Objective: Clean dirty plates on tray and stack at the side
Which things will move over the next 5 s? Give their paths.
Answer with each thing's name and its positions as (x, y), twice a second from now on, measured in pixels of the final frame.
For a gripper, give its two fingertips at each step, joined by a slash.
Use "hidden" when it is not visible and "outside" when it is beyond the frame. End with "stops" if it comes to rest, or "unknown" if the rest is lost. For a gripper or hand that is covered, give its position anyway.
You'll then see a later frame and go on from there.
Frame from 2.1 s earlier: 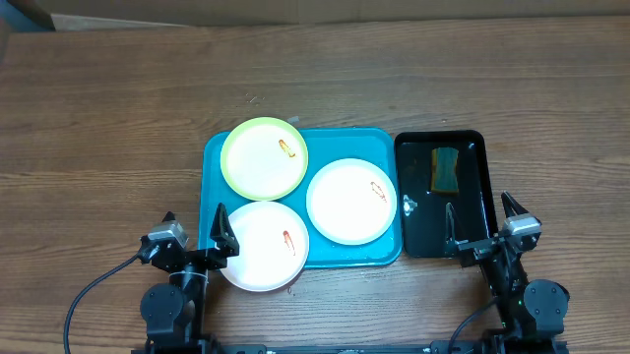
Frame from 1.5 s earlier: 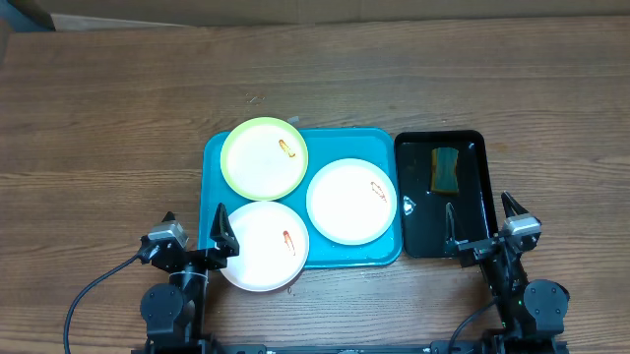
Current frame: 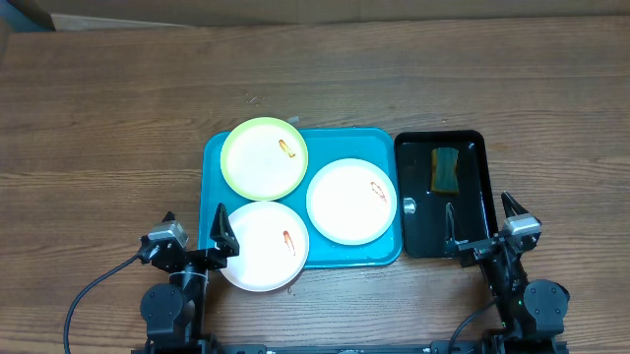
robot's right gripper: (451, 206)/(502, 196) (451, 206)/(502, 196) (451, 206)/(502, 196) (454, 208)/(502, 202) (463, 178)/(516, 183) (449, 171)/(486, 179) (447, 176)/(484, 185) (445, 162)/(483, 172) (445, 170)/(486, 180) stops

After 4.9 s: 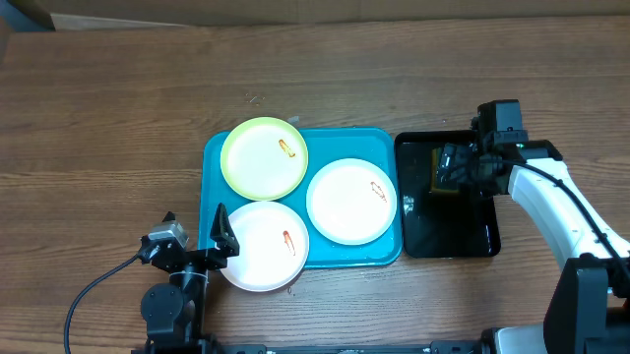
robot's right gripper: (443, 168)/(485, 178) (442, 167)/(486, 178) (443, 167)/(488, 178) (451, 154)/(499, 165) (452, 156)/(502, 168) (452, 157)/(502, 169) (450, 168)/(499, 180) (450, 167)/(499, 178) (450, 167)/(499, 178) (447, 163)/(496, 174) (438, 169)/(481, 180)

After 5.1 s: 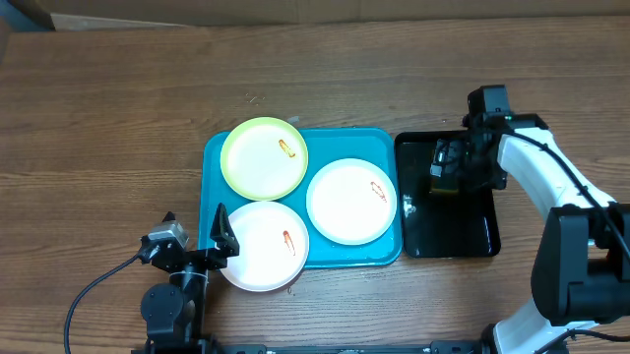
green and yellow sponge: (445, 170) (445, 170) (445, 170) (446, 184) (447, 185) (447, 185) (446, 185) (445, 187) (445, 191) stops
robot's right gripper: (437, 171)/(480, 181) (436, 169)/(473, 178) (432, 172)/(458, 179) (439, 187)/(456, 191) (447, 177)/(449, 178) (447, 175)/(448, 175) (437, 180)/(454, 184) (428, 186)/(457, 193) (430, 196)/(455, 202) (430, 187)/(461, 195) (437, 177)/(462, 183)

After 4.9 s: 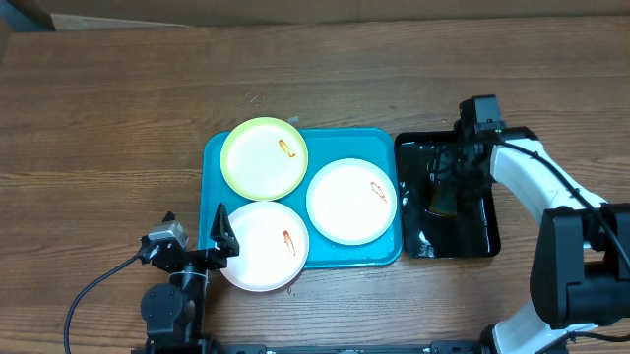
robot's right gripper: (436, 175)/(463, 181) (432, 181)/(466, 189) (428, 182)/(472, 192) stops

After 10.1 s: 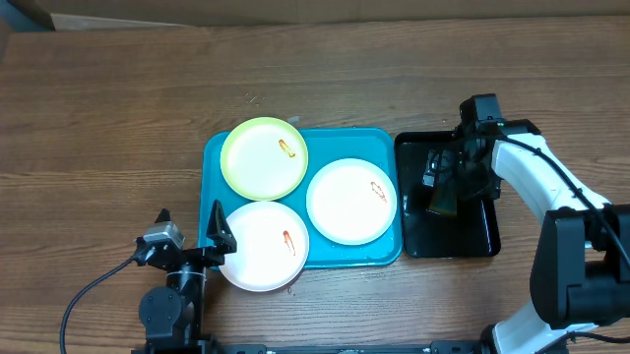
robot's left gripper: (167, 211)/(215, 202) (158, 199)/(212, 192) (182, 135)/(233, 130) (206, 162)/(249, 154) (209, 161)/(245, 154) (267, 169)/(290, 169) (300, 196)/(316, 196) (300, 205)/(314, 204) (303, 200)/(317, 199) (301, 198)/(320, 197) (297, 190)/(329, 188)

